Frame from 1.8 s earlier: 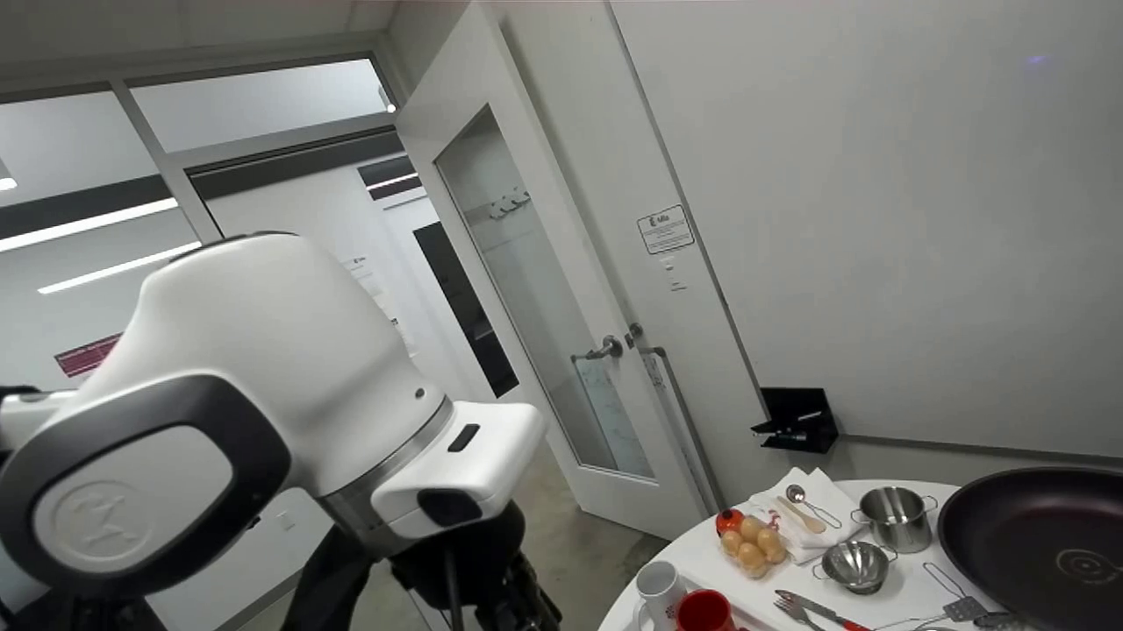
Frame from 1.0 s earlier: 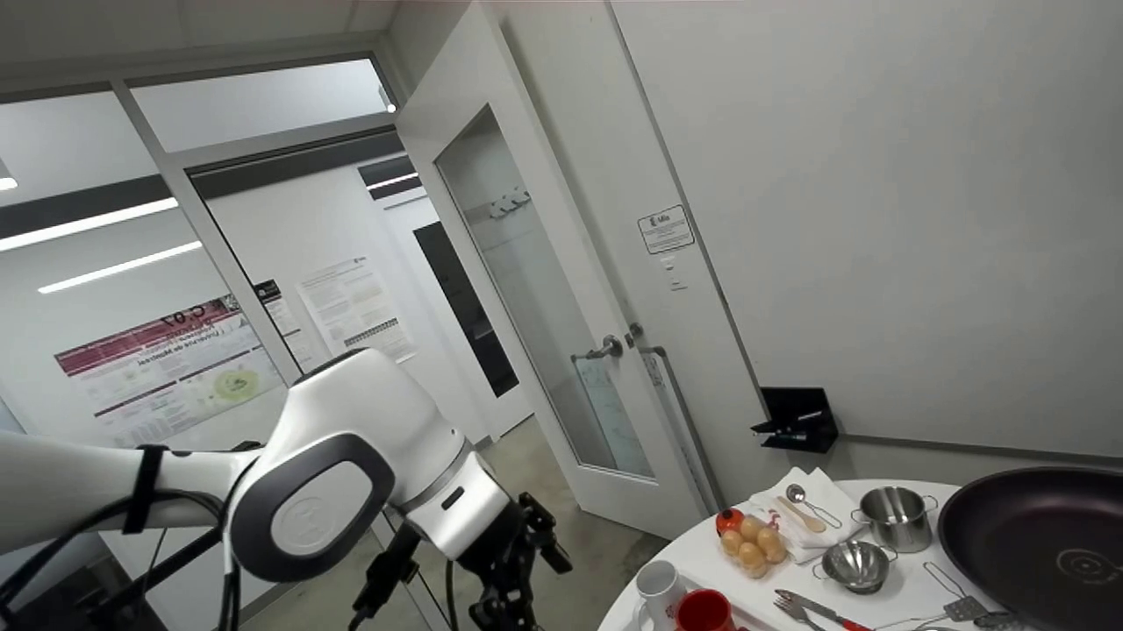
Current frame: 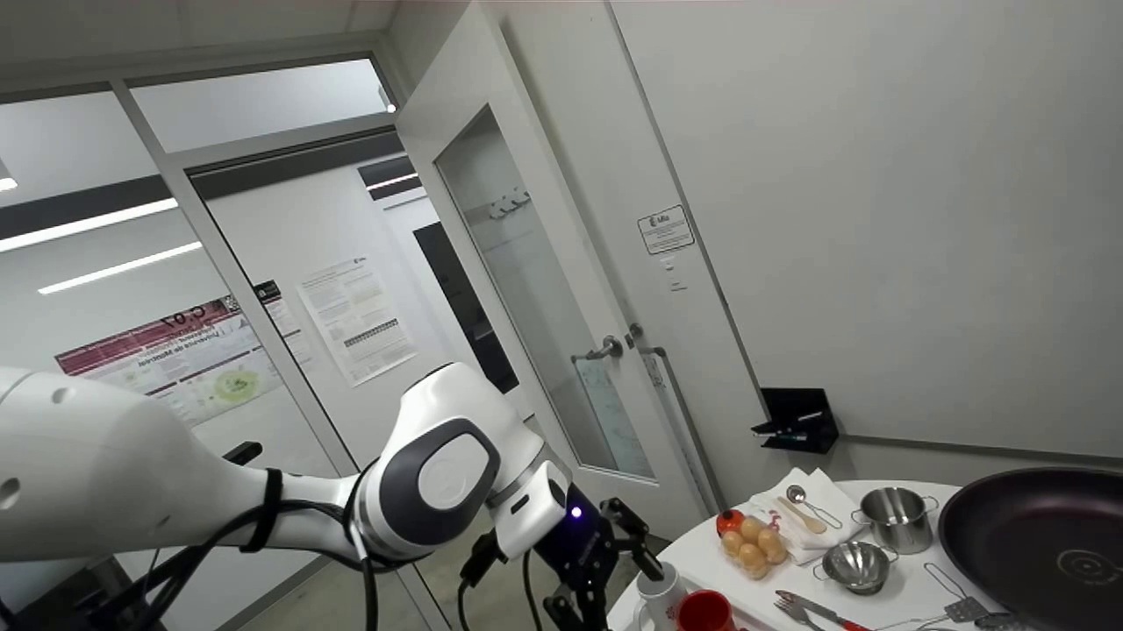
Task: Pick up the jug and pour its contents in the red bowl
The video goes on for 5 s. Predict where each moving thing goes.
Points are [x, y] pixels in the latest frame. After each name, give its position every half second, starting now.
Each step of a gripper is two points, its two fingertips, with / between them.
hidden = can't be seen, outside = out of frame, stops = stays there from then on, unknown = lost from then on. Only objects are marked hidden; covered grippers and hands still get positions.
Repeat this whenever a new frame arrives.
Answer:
gripper: outside/[660, 581] outside/[626, 603] outside/[605, 621] outside outside outside outside outside outside outside outside

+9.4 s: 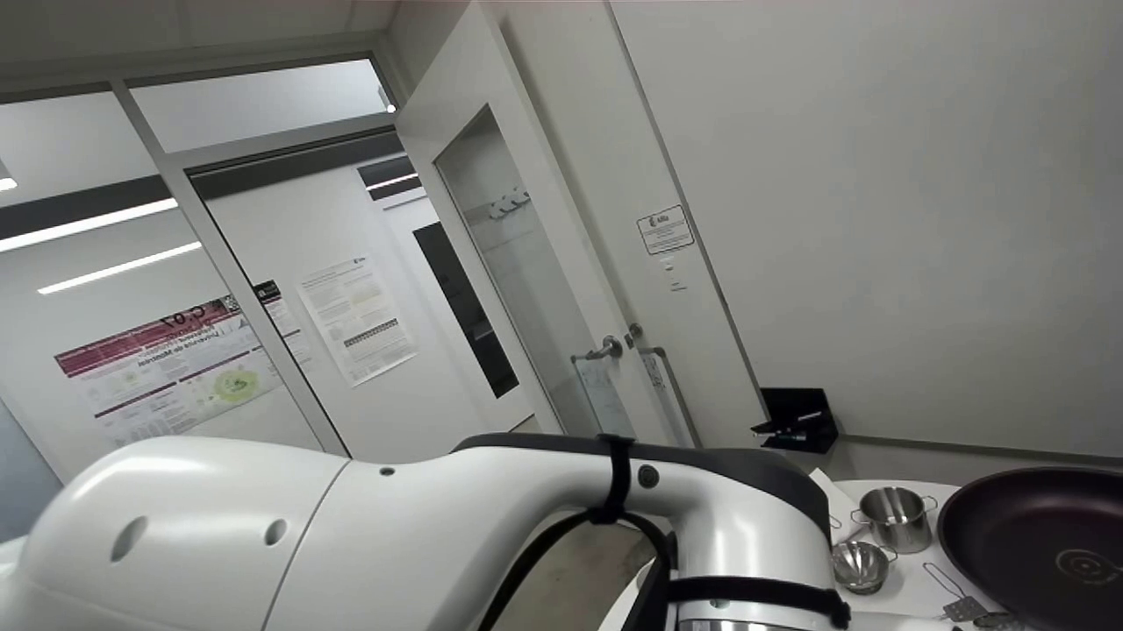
gripper: outside outside outside outside/[643, 629] outside/[652, 624] outside/[655, 620] outside/[659, 618] outside/[658, 612] outside/[658, 614] outside outside

